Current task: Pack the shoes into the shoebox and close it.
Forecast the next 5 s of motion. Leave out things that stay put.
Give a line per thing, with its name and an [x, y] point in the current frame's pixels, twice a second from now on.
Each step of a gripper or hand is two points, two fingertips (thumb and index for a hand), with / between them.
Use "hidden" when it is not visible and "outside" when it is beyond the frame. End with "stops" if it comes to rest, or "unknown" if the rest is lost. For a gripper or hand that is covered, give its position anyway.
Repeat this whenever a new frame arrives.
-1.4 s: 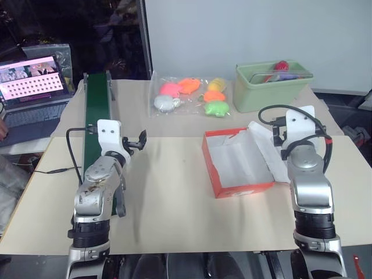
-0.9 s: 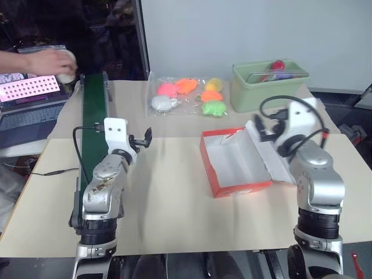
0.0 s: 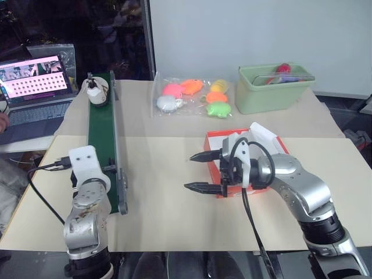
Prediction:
white sneaker with brown laces: [97, 91] [97, 110] [97, 129] [97, 148] [92, 109] [151, 105] [177, 101] [180, 98] [193, 87] [229, 99] [254, 141]
left gripper: [77, 160]/[110, 158] [79, 156]/[111, 154] [80, 152]/[112, 151] [83, 148]/[111, 149] [81, 117]/[107, 118] [137, 111]/[162, 117] [163, 110]/[187, 119] [166, 109]/[189, 119] [168, 111]/[193, 124] [179, 132]/[199, 152] [189, 151]/[203, 177]
right gripper: [184, 185]/[189, 159] [188, 185]/[194, 160] [192, 185]/[199, 161] [194, 184]/[202, 161] [191, 159]/[204, 142] [191, 119]/[198, 128] [181, 106]/[185, 123] [178, 108]/[183, 120] [192, 97]/[195, 107] [229, 108]/[232, 116] [256, 144]/[260, 149]
human hand: [2, 130]/[8, 123] [6, 128]/[11, 121] [10, 126]/[15, 119] [12, 124]/[17, 117] [11, 124]/[16, 117] [3, 123]/[6, 117] outside outside outside outside [4, 135]/[17, 127]

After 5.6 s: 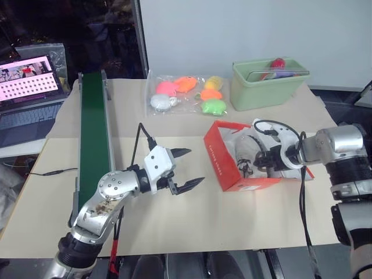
white sneaker with brown laces: [251, 158] [251, 165] stops
white sneaker with brown laces: hidden hidden hidden hidden [94, 70] [95, 84] [94, 101] [94, 118] [95, 129] [97, 140] [99, 152]
red shoebox with hinged lid: [252, 157] [250, 164] stops
left gripper: [192, 151]/[205, 177] [192, 149]/[207, 176] [112, 116]/[145, 117] [76, 142]/[109, 140] [73, 144]/[108, 141] [75, 141]/[109, 139] [73, 136]/[106, 134] [71, 127]/[102, 124] [74, 133]/[102, 130] [77, 138]/[102, 137] [73, 112]/[106, 112]
right gripper: [253, 161]/[257, 158] [235, 150]/[241, 145] [212, 123]/[232, 108] [188, 171]/[199, 149] [186, 174]/[196, 153] [186, 173]/[197, 152] [186, 171]/[197, 150] [185, 169]/[196, 149] [185, 168]/[197, 148] [185, 166]/[198, 147] [188, 146]/[203, 133]

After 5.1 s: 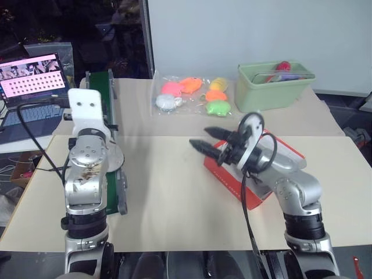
white sneaker with brown laces: [99, 155] [99, 178] [97, 184] [95, 185] [95, 186] [96, 185] [98, 184] [98, 188] [128, 160] [157, 133] [178, 122]
left gripper: [72, 105]/[107, 105] [78, 123]/[111, 121] [76, 166]/[107, 165] [75, 142]/[112, 142] [72, 126]/[115, 126] [61, 173]/[94, 167] [67, 186]/[91, 184] [80, 178]/[98, 185] [112, 153]/[126, 158] [145, 127]/[154, 131] [167, 118]/[174, 122]
right gripper: [189, 141]/[204, 129] [196, 131]/[212, 123] [200, 134]/[214, 126] [198, 134]/[212, 127] [195, 136]/[209, 128] [191, 139]/[205, 131] [190, 141]/[204, 132] [194, 138]/[208, 131] [192, 132]/[202, 130] [191, 126]/[196, 128] [187, 125]/[191, 130]

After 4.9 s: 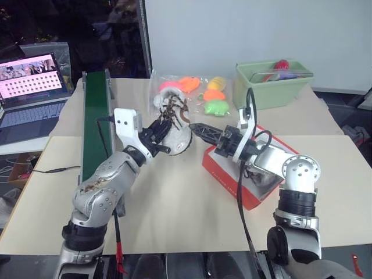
white sneaker with brown laces: [253, 165] [253, 165] [253, 165] [253, 165] [253, 165] [253, 165] [256, 164] [258, 159] [260, 159] [254, 158] [253, 158]
white sneaker with brown laces: [175, 121] [189, 125] [190, 119] [196, 114] [231, 105] [245, 139] [243, 172] [241, 164] [244, 167] [237, 164] [237, 164]
left gripper: [164, 117]/[171, 121] [178, 122]/[185, 126] [177, 117]/[184, 121] [174, 118]/[185, 122] [174, 130]/[189, 140] [183, 162]/[193, 178] [183, 160]/[194, 176] [181, 159]/[193, 174] [185, 157]/[196, 173] [189, 160]/[199, 177] [188, 160]/[199, 177]
right gripper: [189, 126]/[192, 130] [178, 123]/[185, 131] [187, 119]/[191, 126] [193, 115]/[197, 122] [228, 106]/[231, 112] [241, 139]/[246, 136] [239, 173]/[245, 167] [234, 165]/[241, 160] [280, 156]/[284, 155] [315, 176]/[319, 176] [344, 149]/[348, 148]

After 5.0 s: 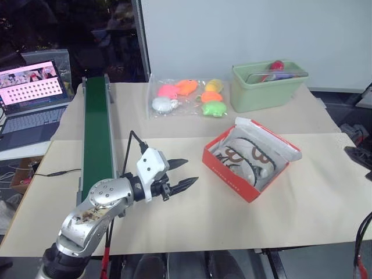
white sneaker with brown laces: [253, 158] [259, 159] [257, 159] [262, 159] [256, 158] [236, 148] [238, 149] [236, 148] [238, 144] [228, 130] hidden
white sneaker with brown laces: [237, 164] [242, 166] [240, 165] [245, 167] [240, 166] [215, 151] [217, 151] [215, 151] [217, 148] [206, 132] hidden
red shoebox with hinged lid: [250, 159] [255, 161] [253, 161] [257, 162] [253, 160] [238, 148] [240, 148] [238, 148] [239, 143] [234, 126] [224, 135]
left gripper: [188, 160]/[199, 177] [188, 167]/[199, 183] [188, 168]/[200, 184] [189, 167]/[202, 184] [192, 163]/[204, 180] [191, 160]/[203, 176] [191, 158]/[203, 173] [192, 155]/[203, 170] [191, 155]/[202, 170] [189, 155]/[201, 170] [187, 153]/[199, 168]
right gripper: [344, 149]/[348, 148] [279, 151]/[283, 152] [277, 159]/[280, 158] [306, 153]/[309, 152] [281, 174]/[284, 170] [226, 170]/[229, 166] [268, 175]/[271, 171] [262, 169]/[266, 166] [271, 151]/[274, 149] [261, 124]/[267, 121] [230, 131]/[236, 129]

